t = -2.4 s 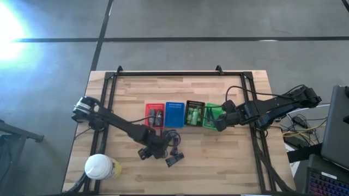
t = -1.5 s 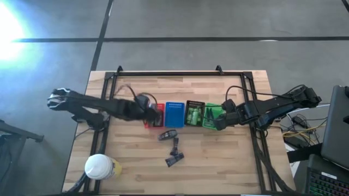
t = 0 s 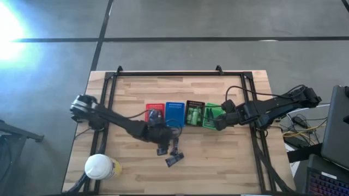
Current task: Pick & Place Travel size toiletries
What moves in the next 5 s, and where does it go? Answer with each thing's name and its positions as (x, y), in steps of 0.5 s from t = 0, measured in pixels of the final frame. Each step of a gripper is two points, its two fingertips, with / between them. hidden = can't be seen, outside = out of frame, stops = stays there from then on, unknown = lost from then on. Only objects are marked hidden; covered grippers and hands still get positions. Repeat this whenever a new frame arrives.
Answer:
dark gray travel bottle: (167, 135) hidden hidden (161, 124) (155, 117) (154, 115) stops
pinched dark blue tube: (175, 146) (174, 147) (174, 147) (174, 147) (174, 147) (174, 147) (174, 147) (174, 147) (174, 139) (174, 125) (174, 111)
robot's left gripper: (170, 131)/(172, 144) (171, 131)/(173, 143) (173, 134)/(174, 142) (154, 109)/(160, 110) (157, 110)/(164, 110) (157, 106)/(165, 107) (166, 121)/(169, 131) (175, 135)/(181, 144) (179, 139)/(185, 147) (180, 136)/(182, 140) (176, 97)/(180, 99)
robot's right gripper: (218, 120)/(228, 114) (219, 120)/(228, 115) (219, 120)/(229, 115) (219, 120)/(228, 114) (218, 119)/(228, 114) (218, 119)/(228, 114) (212, 136)/(217, 126) (216, 139)/(221, 129) (218, 141)/(224, 131) (218, 139)/(224, 131) (217, 137)/(223, 130)

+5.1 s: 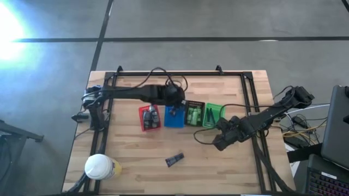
pinched dark blue tube: (174, 108) hidden (178, 116) stops
dark blue tube: (174, 160) (174, 160) (174, 160) (173, 158) (168, 154) (173, 111) (171, 116) stops
robot's left gripper: (176, 98)/(180, 99) (175, 108)/(181, 112) (182, 142)/(184, 151) (182, 151)/(184, 163) (180, 146)/(181, 150) (176, 98)/(180, 100) (173, 100)/(181, 103) (157, 100)/(158, 108) (137, 104)/(133, 113) (131, 107)/(127, 116) (136, 112)/(132, 115)
robot's right gripper: (217, 137)/(223, 130) (217, 138)/(224, 129) (218, 139)/(225, 129) (221, 141)/(228, 131) (221, 141)/(229, 131) (220, 136)/(228, 128) (221, 135)/(229, 126) (212, 122)/(216, 113) (218, 106)/(218, 98) (217, 111)/(215, 105) (214, 112)/(213, 109)

